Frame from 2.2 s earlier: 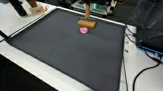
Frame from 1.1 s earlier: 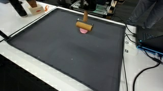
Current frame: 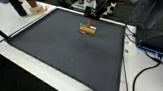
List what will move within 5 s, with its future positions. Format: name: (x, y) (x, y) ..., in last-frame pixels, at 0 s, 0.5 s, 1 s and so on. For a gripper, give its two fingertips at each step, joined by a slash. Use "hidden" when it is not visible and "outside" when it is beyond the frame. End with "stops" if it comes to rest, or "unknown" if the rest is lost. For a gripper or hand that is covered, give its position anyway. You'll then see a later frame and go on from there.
wooden roller: (88, 28) (86, 28) (82, 27) (77, 24) (72, 21) (70, 17) (73, 13) (78, 13) (83, 12) (88, 12) (89, 12)
gripper: (91, 18)/(92, 14) (88, 18)/(90, 14) (81, 15)/(84, 12) (72, 11)/(77, 9) (66, 8)/(72, 7) (65, 3)/(70, 3) (68, 0)/outside (73, 2)/(77, 0) (82, 3)/(84, 2) (88, 2)/(89, 0) (92, 2)/outside

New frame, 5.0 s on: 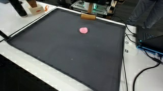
wooden roller: (89, 12) (88, 15) (88, 17) (87, 17) (88, 18) (89, 22) (84, 23) (83, 24) (83, 25) stops
gripper: (92, 2)/outside (93, 4)/(91, 1) (93, 5)/(92, 2) (92, 5)/(91, 2) (92, 6)/(91, 3) (91, 12)/(91, 9) (85, 14)/(85, 11) (82, 16)/(83, 13) (83, 16)/(83, 14) (84, 17)/(83, 14) (84, 18)/(83, 15)

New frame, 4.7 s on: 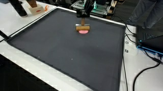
wooden roller: (83, 26) (83, 26) (83, 26) (83, 27) (84, 28) (85, 29) (87, 33) (88, 31) (88, 21) (87, 13) (85, 12)
gripper: (84, 17)/(83, 14) (84, 18)/(83, 15) (83, 18)/(83, 15) (84, 19)/(83, 16) (84, 19)/(83, 17) (86, 20)/(85, 17) (90, 23)/(88, 21) (92, 20)/(90, 18) (93, 7)/(91, 5) outside outside

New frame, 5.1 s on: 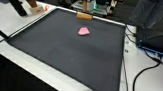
wooden roller: (85, 12) (80, 15) (77, 17) (76, 18) (76, 20) (76, 21) (76, 22) (74, 23) (73, 24) (79, 24) (86, 26)
gripper: outside (77, 2)/(81, 1) (74, 4)/(80, 4) (73, 5)/(79, 6) (73, 8)/(79, 8) (73, 10)/(79, 10) (73, 11)/(79, 11) (72, 12)/(78, 13) (70, 10)/(76, 11) (79, 9)/(83, 9) (92, 9)/(92, 8)

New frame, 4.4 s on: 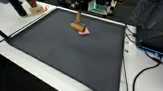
wooden roller: (78, 24) (84, 25) (91, 27) (96, 29) (96, 33) (95, 35) (93, 35) (92, 33) (91, 28) (93, 18) (97, 10)
gripper: (77, 9)/(82, 9) (89, 9)/(90, 8) (100, 13)/(98, 11) (102, 19)/(98, 15) (104, 23)/(98, 20) (102, 25)/(96, 22) (99, 26)/(94, 23) (98, 25)/(92, 22) (95, 19)/(91, 15) (94, 5)/(92, 2) outside

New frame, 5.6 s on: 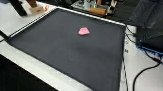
wooden roller: (98, 7) (99, 6) (97, 10) (92, 16) (90, 20) (88, 24) (87, 26) (86, 27) (85, 27) (84, 27) (81, 28)
gripper: outside outside outside (89, 7)/(94, 5) (87, 14)/(92, 12) (86, 15)/(91, 14) (86, 16)/(91, 15) (86, 17)/(91, 16) (86, 17)/(90, 16) (85, 17)/(89, 17) (81, 17)/(86, 17)

